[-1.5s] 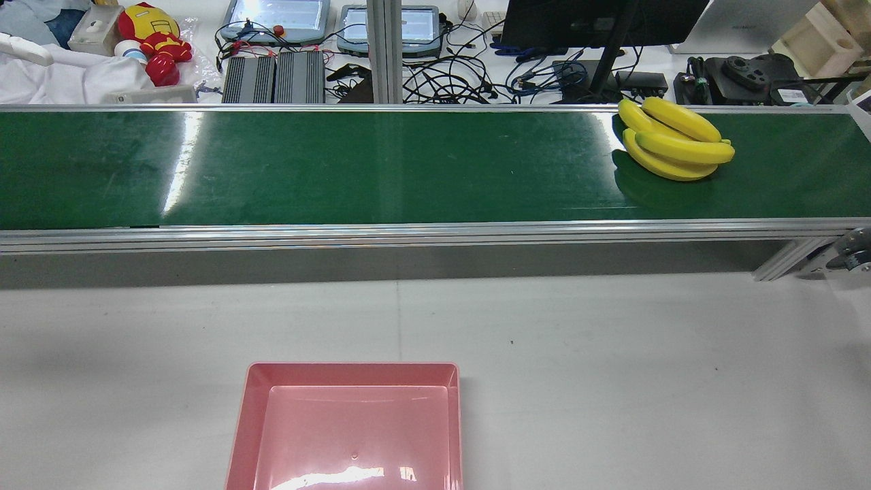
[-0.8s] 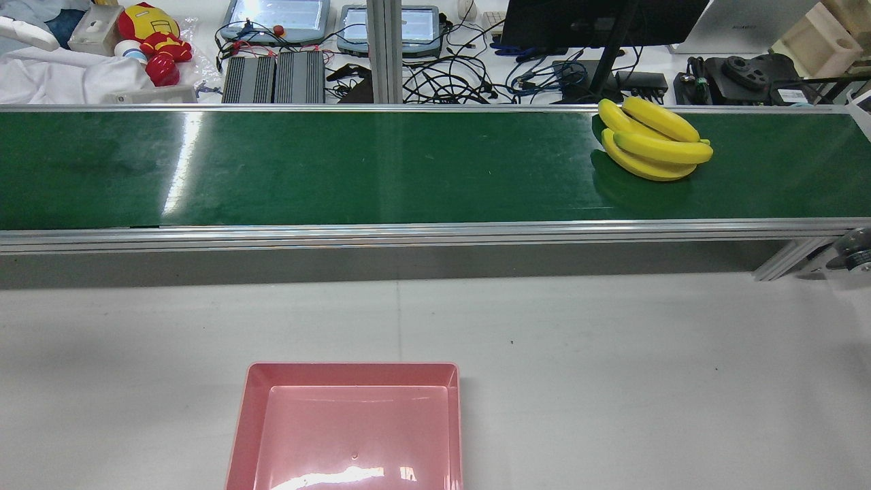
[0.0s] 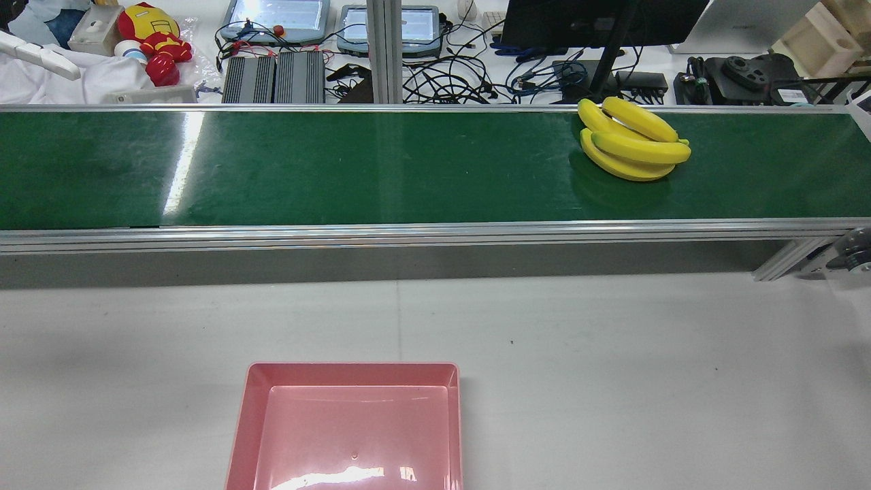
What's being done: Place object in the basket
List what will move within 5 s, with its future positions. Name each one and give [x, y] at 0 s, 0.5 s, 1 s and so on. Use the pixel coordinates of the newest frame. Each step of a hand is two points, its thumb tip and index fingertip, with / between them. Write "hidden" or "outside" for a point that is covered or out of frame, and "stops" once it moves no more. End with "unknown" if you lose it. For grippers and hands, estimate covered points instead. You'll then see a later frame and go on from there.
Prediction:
bunch of yellow bananas: [631, 140] [618, 140] [604, 140] [590, 140] [575, 140] [560, 140] [545, 140] [531, 140] [517, 140] [502, 140] [488, 140]
white five-fingered robot hand: [78, 73]/[33, 0] [82, 78]/[42, 0] [86, 83]/[51, 0] [94, 93]/[66, 2] [118, 119]/[95, 8] [136, 136]/[116, 10] [135, 131]/[114, 2] [135, 125]/[111, 0] [145, 119]/[118, 0] [181, 139]/[162, 1] [239, 165]/[230, 12]

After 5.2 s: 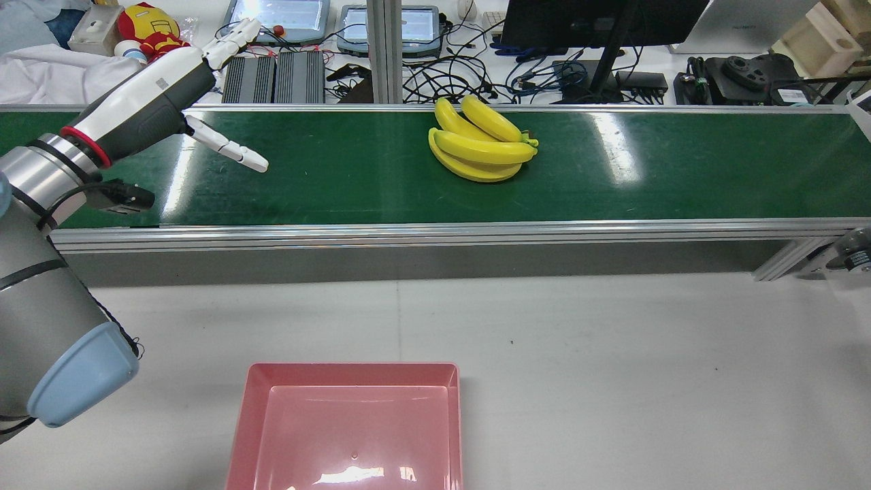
bunch of yellow bananas: [480, 140] [467, 140] [452, 140] [436, 141] [421, 142] [406, 142] [392, 142] [377, 142] [361, 142] [347, 142] [334, 143]
white five-fingered robot hand: [265, 167]/[257, 23] [282, 162]/[274, 23] [282, 163]/[275, 26] [277, 160]/[269, 20] [275, 157]/[267, 18] [280, 150]/[272, 15] [291, 139]/[288, 14] [310, 166]/[317, 44] [327, 179]/[338, 61] [337, 178]/[349, 67] [340, 180]/[357, 73]

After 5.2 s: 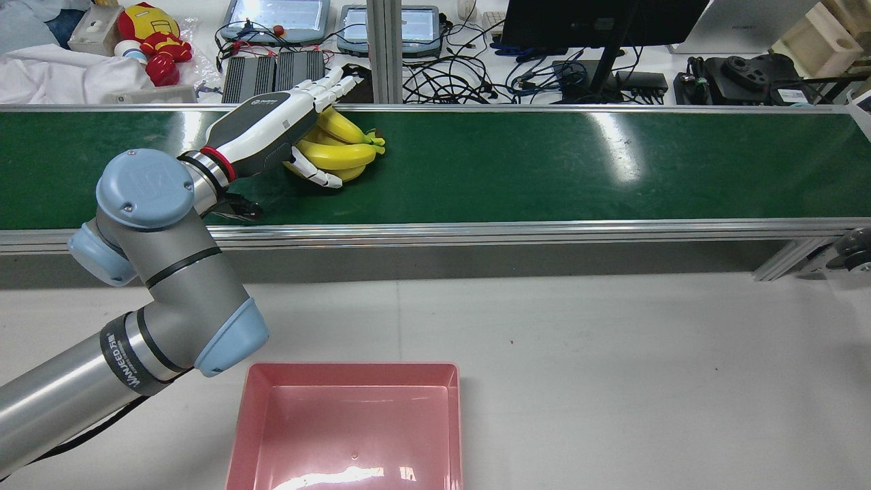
bunch of yellow bananas: [328, 144] [321, 152] [308, 131] [296, 109] [330, 175] [380, 271] [391, 356] [377, 389] [378, 405] [385, 421] [392, 437]
white five-fingered robot hand: [340, 184]/[361, 78] [332, 201]/[336, 124] [324, 171]/[334, 92] [315, 140]/[331, 60] [347, 207]/[368, 128] [393, 307]/[418, 229] [404, 390]/[432, 319] [387, 426]/[420, 356] [364, 426]/[408, 342] [341, 420]/[398, 316] [317, 413]/[389, 291]

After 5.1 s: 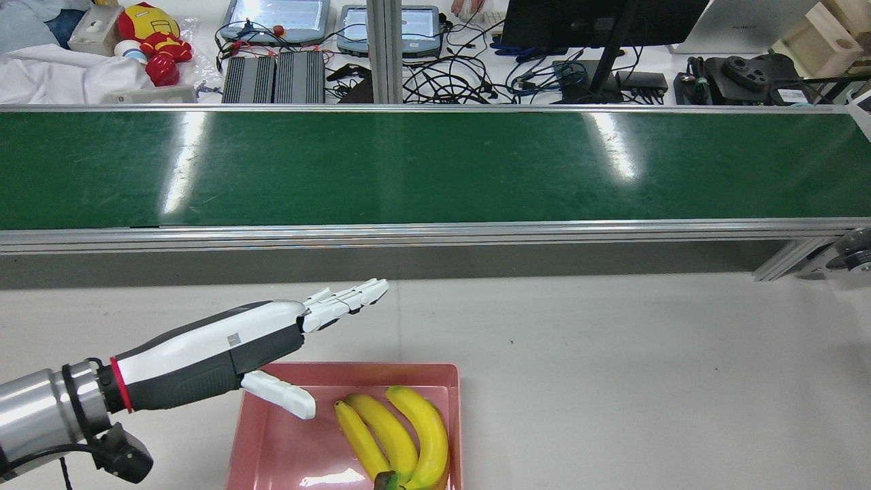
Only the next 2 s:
white five-fingered robot hand: [312, 411]/[386, 284] [151, 380]/[283, 236] [129, 390]/[256, 238] [174, 371]/[277, 231] [214, 347]/[299, 222]

